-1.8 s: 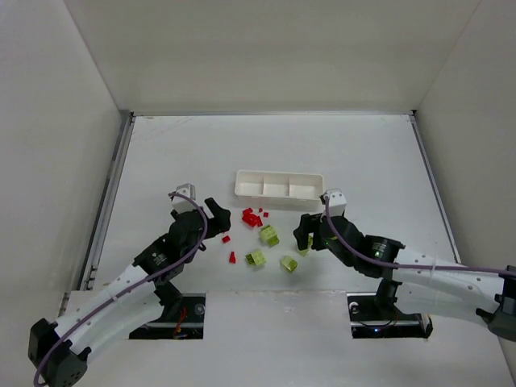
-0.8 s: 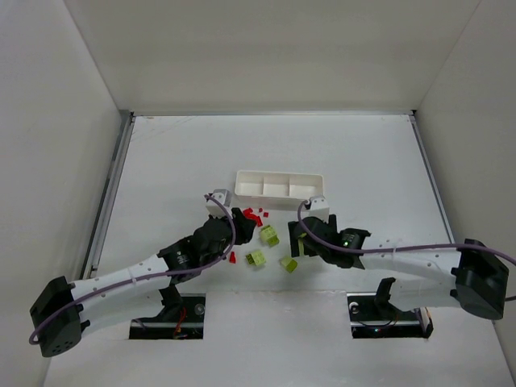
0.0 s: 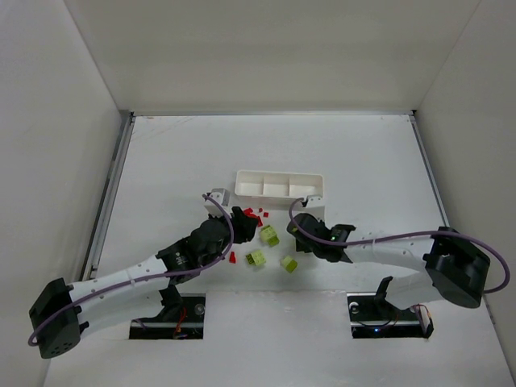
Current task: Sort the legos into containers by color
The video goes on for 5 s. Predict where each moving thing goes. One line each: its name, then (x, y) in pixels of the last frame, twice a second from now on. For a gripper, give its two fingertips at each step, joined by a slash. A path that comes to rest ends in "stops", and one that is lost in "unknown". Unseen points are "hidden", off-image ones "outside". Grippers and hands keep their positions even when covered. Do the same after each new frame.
pale green square lego brick: hidden hidden (280, 201) (268, 195) (263, 191) (259, 188) (257, 187) (257, 186) (255, 178) hidden hidden
pale green lego brick: hidden hidden (286, 199) (274, 195) (269, 191) (265, 189) (264, 189) (267, 190) (286, 195) (300, 198) (305, 199)
lime green rounded lego brick: hidden hidden (293, 194) (284, 189) (279, 186) (274, 183) (273, 182) (276, 185) (294, 190) (308, 194) (312, 196)
robot's left gripper: (245, 217)/(257, 218) (246, 215)/(260, 215) (257, 208)/(269, 207) (257, 200)/(268, 196) (254, 194)/(260, 183) (259, 193)/(259, 183) (258, 192)/(258, 183) (255, 191)/(256, 185) (248, 180)/(256, 174) (247, 185)/(259, 181) (242, 184)/(260, 179)
robot's right gripper: (300, 239)/(310, 238) (301, 214)/(311, 215) (282, 197)/(289, 199) (273, 197)/(278, 199) (267, 189)/(270, 193) (262, 187)/(264, 192) (261, 185)/(262, 190) (265, 188)/(266, 193) (282, 193)/(286, 197) (305, 196)/(311, 199) (303, 202)/(310, 204)

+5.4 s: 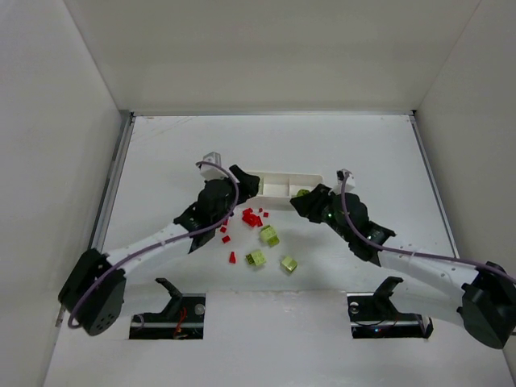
pale green lego brick: (296, 199) (278, 195) (267, 192) (264, 190) (262, 190) (260, 191) (259, 190) (257, 189) (255, 189) (250, 187) (250, 188)
lime green rounded lego brick: (302, 195) (286, 190) (275, 186) (271, 184) (270, 185) (268, 186) (267, 185) (265, 184) (263, 184) (257, 184) (257, 186)
robot's left gripper: (242, 183)/(258, 178) (251, 201)/(257, 194) (255, 195)/(257, 188) (254, 198)/(256, 191) (255, 199)/(257, 192) (255, 197)/(257, 191) (254, 195)/(255, 189) (252, 193)/(253, 189) (252, 193)/(253, 189) (244, 193)/(245, 189) (244, 194)/(244, 190)
robot's right gripper: (291, 200)/(298, 201) (274, 192)/(277, 197) (262, 187)/(263, 193) (260, 185)/(261, 191) (258, 186)/(259, 192) (256, 188)/(257, 194) (255, 186)/(255, 192) (253, 185)/(253, 191) (252, 185)/(252, 191) (253, 185)/(254, 195) (255, 188)/(255, 193)

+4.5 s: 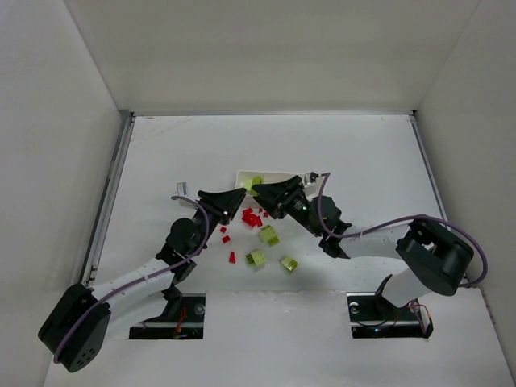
pale green lego brick: (249, 187) (250, 188) (250, 188) (249, 187) (237, 182) (240, 179) hidden hidden (252, 185) stops
lime green rounded lego brick: (257, 184) (257, 186) (258, 188) (261, 190) (274, 191) (291, 190) (305, 187) (308, 180) (311, 184) (312, 193) (312, 193)
robot's left gripper: (243, 192)/(244, 188) (244, 194)/(245, 190) (245, 197)/(246, 191) (247, 194)/(248, 189) (230, 186)/(231, 181) (241, 185)/(246, 180) (241, 184)/(248, 180) (236, 184)/(251, 177) (232, 199)/(246, 195) (236, 214)/(249, 212) (240, 221)/(253, 220)
robot's right gripper: (253, 186)/(254, 195) (255, 188)/(255, 193) (255, 190)/(256, 195) (256, 190)/(257, 195) (271, 194)/(272, 198) (296, 193)/(299, 197) (300, 191)/(307, 194) (303, 182)/(310, 185) (303, 175)/(316, 181) (279, 242)/(296, 240) (283, 272)/(299, 265)

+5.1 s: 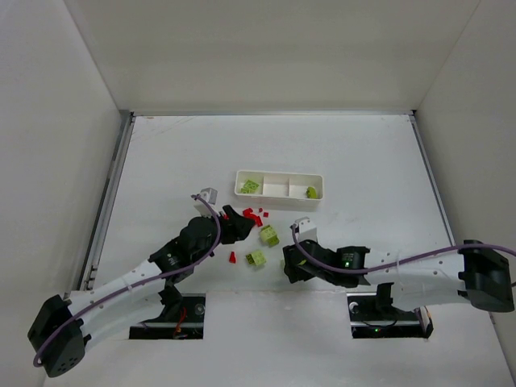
small pale green lego brick: (286, 261) hidden (282, 252) (282, 240) (278, 230) (274, 231) (273, 229) (258, 213) (245, 200) (248, 189) (251, 183)
robot's left gripper: (240, 221)/(253, 220) (240, 221)/(252, 219) (239, 219)/(250, 216) (253, 219)/(262, 214) (263, 228)/(273, 223) (268, 226)/(277, 223) (268, 222)/(273, 220) (246, 202)/(252, 199) (240, 198)/(246, 195) (242, 186)/(249, 183) (243, 177)/(251, 173)
robot's right gripper: (285, 270)/(300, 264) (286, 273)/(299, 266) (286, 267)/(294, 263) (281, 237)/(289, 233) (275, 237)/(283, 233) (270, 237)/(277, 233) (270, 236)/(277, 231) (284, 214)/(292, 212) (304, 188)/(313, 188) (291, 190)/(306, 189) (266, 232)/(286, 225)

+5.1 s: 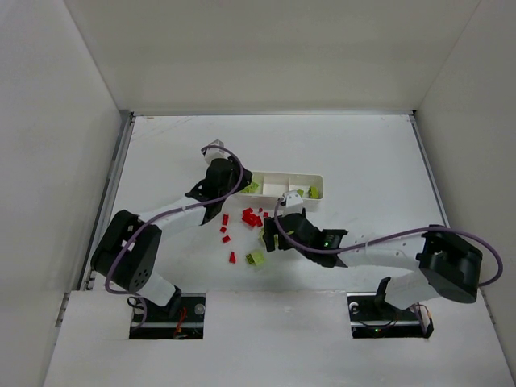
pale green lego brick: (268, 233) (268, 233) (268, 233) (268, 233) hidden (268, 198) (264, 195) (262, 194) (264, 194) (267, 190) (268, 190)
long lime green lego brick: (271, 238) (271, 238) (271, 238) (271, 238) hidden (269, 203) (264, 200) (261, 201) (263, 201) (265, 196) (243, 187)
robot's left gripper: (243, 177)/(250, 173) (239, 178)/(251, 174) (235, 182)/(246, 177) (227, 189)/(238, 183) (226, 194)/(236, 188) (237, 206)/(247, 203) (248, 213)/(262, 213) (253, 205)/(267, 205) (260, 202)/(267, 202) (261, 199)/(267, 200) (239, 193)/(246, 192)
robot's right gripper: (264, 235)/(285, 229) (258, 235)/(279, 228) (255, 236)/(275, 229) (259, 235)/(277, 230) (264, 232)/(277, 228) (269, 199)/(281, 201) (260, 189)/(270, 193) (258, 190)/(267, 195) (260, 191)/(269, 196) (264, 189)/(271, 194) (266, 185)/(273, 190)

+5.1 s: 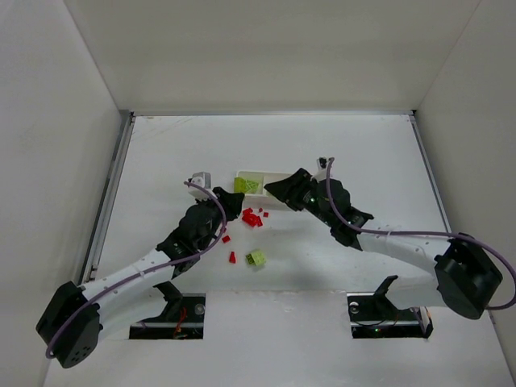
pale green lego brick: (268, 190) (255, 182) (252, 181) (256, 187) stops
long lime green lego brick: (239, 185) (230, 186) (229, 189) (242, 190) (275, 185) (306, 177) (315, 178) hidden (306, 190) stops
robot's left gripper: (235, 193)/(241, 193) (225, 192)/(231, 191) (225, 196)/(231, 195) (233, 202)/(239, 201) (275, 190)/(281, 190) (306, 181)/(313, 182) (307, 184)/(319, 184) (287, 187)/(303, 188) (240, 199)/(254, 197) (223, 208)/(235, 205) (222, 214)/(234, 211)
robot's right gripper: (266, 186)/(273, 191) (249, 176)/(259, 180) (245, 174)/(259, 179) (255, 168)/(268, 173) (321, 179)/(325, 181) (334, 191)/(344, 198) (338, 189)/(347, 196) (321, 205)/(325, 206) (262, 258)/(275, 252) (254, 261)/(267, 255) (254, 259)/(262, 255)

